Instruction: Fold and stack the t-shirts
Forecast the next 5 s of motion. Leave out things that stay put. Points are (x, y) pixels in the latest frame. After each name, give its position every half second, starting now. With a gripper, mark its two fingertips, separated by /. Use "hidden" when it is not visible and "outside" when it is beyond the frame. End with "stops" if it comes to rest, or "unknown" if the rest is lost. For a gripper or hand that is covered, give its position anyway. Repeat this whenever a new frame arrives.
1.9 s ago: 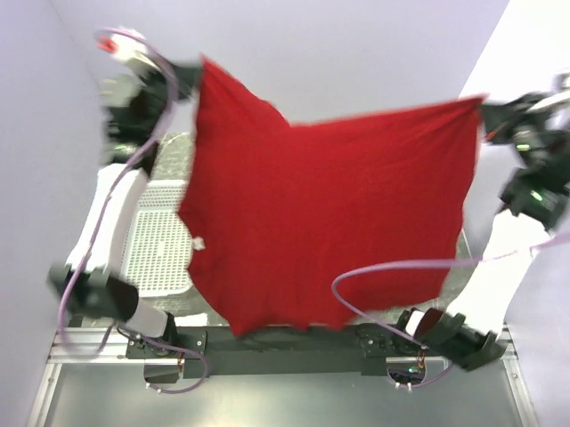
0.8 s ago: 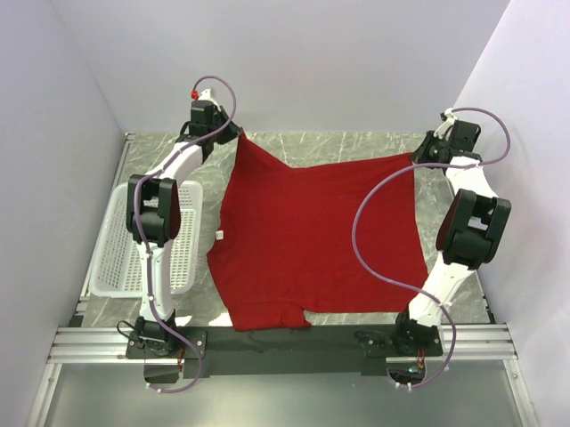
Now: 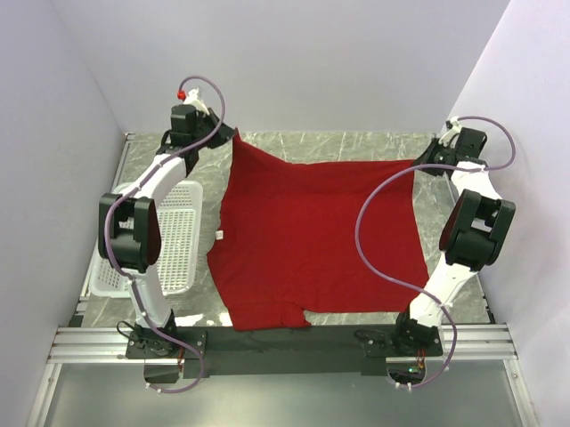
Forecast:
red t-shirt: (313, 236) (314, 241) (315, 247) (315, 251) (315, 255) stops
robot's left gripper: (235, 132)/(235, 132) (232, 146)/(232, 146) (229, 159)/(229, 159) (228, 175)/(228, 175) (229, 190)/(229, 190) (231, 199)/(231, 199) (233, 203)/(233, 203) (232, 214)/(232, 214) (232, 220)/(232, 220) (220, 230)/(235, 226) (218, 204)/(230, 198)
robot's right gripper: (412, 165)/(412, 165) (417, 169)/(417, 169) (416, 179)/(416, 179) (417, 189)/(417, 189) (417, 194)/(417, 194) (414, 199)/(418, 200) (414, 198)/(421, 200) (413, 200)/(420, 203) (411, 201)/(418, 204) (408, 203)/(416, 206) (399, 202)/(407, 205)

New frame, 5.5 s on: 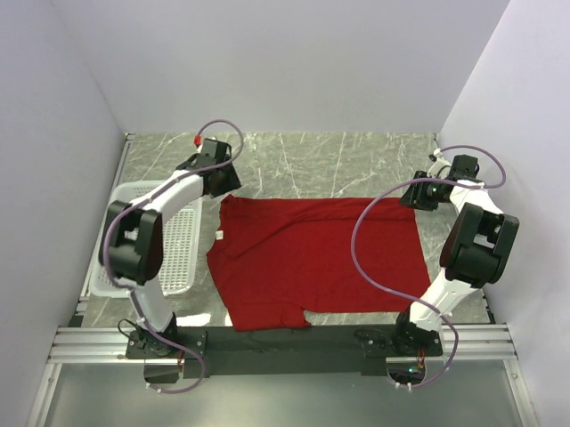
robot's left gripper: (224, 192)/(238, 186) (226, 199)/(235, 196) (228, 197)/(230, 197) (223, 199)/(225, 198) (220, 179)/(237, 171) (207, 185)/(227, 176) (205, 195)/(225, 186) (205, 201)/(225, 192) (210, 204)/(230, 196) (216, 207)/(235, 199) (242, 221)/(260, 218)
robot's right gripper: (399, 202)/(407, 205) (399, 202)/(407, 205) (399, 202)/(407, 205) (400, 203)/(408, 205) (404, 200)/(413, 202) (407, 205)/(415, 208) (408, 208)/(409, 208) (413, 208)/(413, 208) (409, 226)/(409, 226) (416, 227)/(419, 226) (408, 221)/(412, 220)

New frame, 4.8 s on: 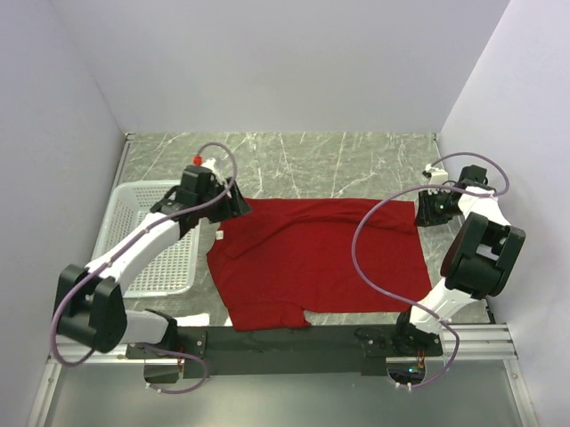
robot's left gripper: (233, 214)/(251, 210) (250, 217)/(268, 215) (256, 213)/(268, 213) (261, 216)/(261, 216) (261, 224)/(264, 224) (242, 230)/(264, 231) (238, 231)/(257, 235) (238, 227)/(251, 239) (215, 204)/(244, 214) (176, 218)/(207, 208) (173, 229)/(203, 218)
robot's right gripper: (415, 224)/(419, 223) (393, 228)/(397, 227) (392, 226)/(397, 226) (392, 226)/(396, 226) (392, 226)/(396, 226) (392, 227)/(397, 227) (382, 230)/(387, 230) (374, 233)/(378, 231) (297, 251)/(301, 244) (269, 245)/(273, 235) (271, 251)/(274, 244)

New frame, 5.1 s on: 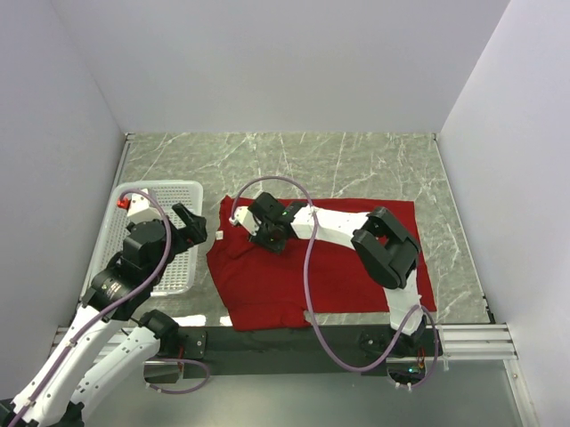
robot's left gripper: (173, 229)/(203, 218) (175, 230)/(205, 219) (187, 230)/(216, 221) (203, 230)/(231, 222) (222, 205)/(239, 196) (222, 204)/(234, 199) (223, 199)/(230, 195) (228, 194)/(228, 194) (230, 194)/(230, 194) (232, 192)/(232, 192) (230, 187)/(230, 187)
robot's right gripper: (271, 250)/(274, 245) (273, 242)/(273, 242) (285, 257)/(285, 257) (291, 255)/(294, 247) (364, 208)/(371, 206) (376, 211)/(383, 210) (389, 212)/(397, 213) (409, 204)/(416, 207) (409, 202)/(416, 205) (410, 209)/(411, 209) (415, 200)/(415, 200)

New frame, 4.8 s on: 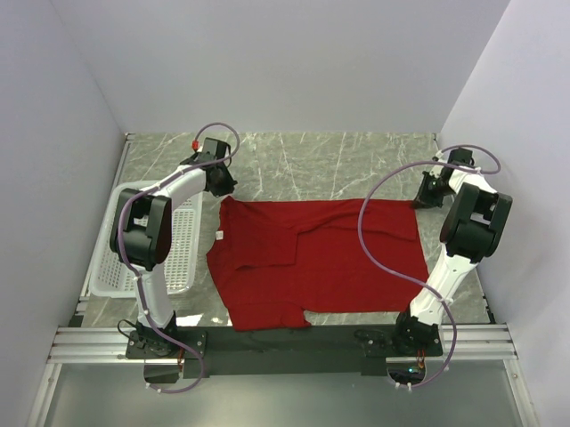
red t-shirt: (316, 260) (321, 256) (323, 254) (323, 254) (323, 253) (323, 250) (322, 224) (319, 211) (318, 208) stops
robot's left gripper: (231, 191)/(231, 191) (230, 180)/(230, 180) (227, 195)/(236, 190) (233, 196)/(239, 193) (238, 195)/(238, 195) (226, 186)/(226, 186) (226, 159)/(226, 159) (221, 156)/(221, 156) (216, 152)/(224, 144) (206, 138)/(228, 132) (194, 209)/(221, 206)
robot's right gripper: (412, 207)/(412, 207) (416, 192)/(416, 192) (415, 194)/(415, 194) (415, 195)/(415, 195) (415, 194)/(415, 194) (416, 192)/(416, 192) (418, 176)/(418, 176) (409, 156)/(409, 156) (406, 141)/(417, 146) (383, 182)/(394, 176) (325, 276)/(325, 262)

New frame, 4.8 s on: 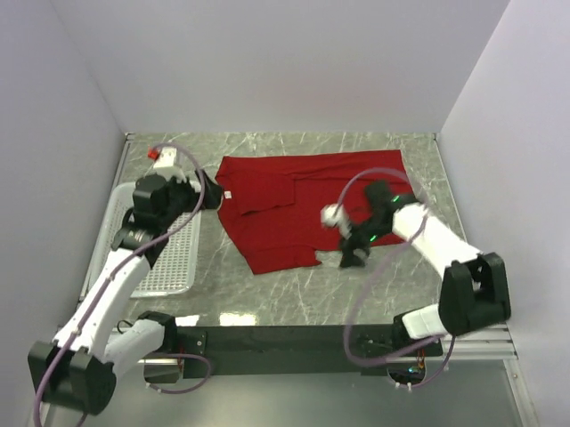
robot's left gripper: (195, 188)/(223, 187) (195, 225)/(219, 220) (197, 230)/(221, 224) (213, 236)/(234, 230) (251, 251)/(275, 258) (265, 255)/(275, 258) (273, 235)/(273, 235) (259, 194)/(269, 197) (257, 249)/(268, 251) (250, 244)/(260, 242) (252, 241)/(256, 239)
robot's right gripper: (340, 266)/(339, 250) (314, 267)/(318, 256) (301, 259)/(301, 259) (304, 208)/(310, 208) (335, 226)/(340, 223) (353, 239)/(358, 236) (358, 236)/(363, 233) (357, 238)/(362, 235) (344, 255)/(348, 251) stops

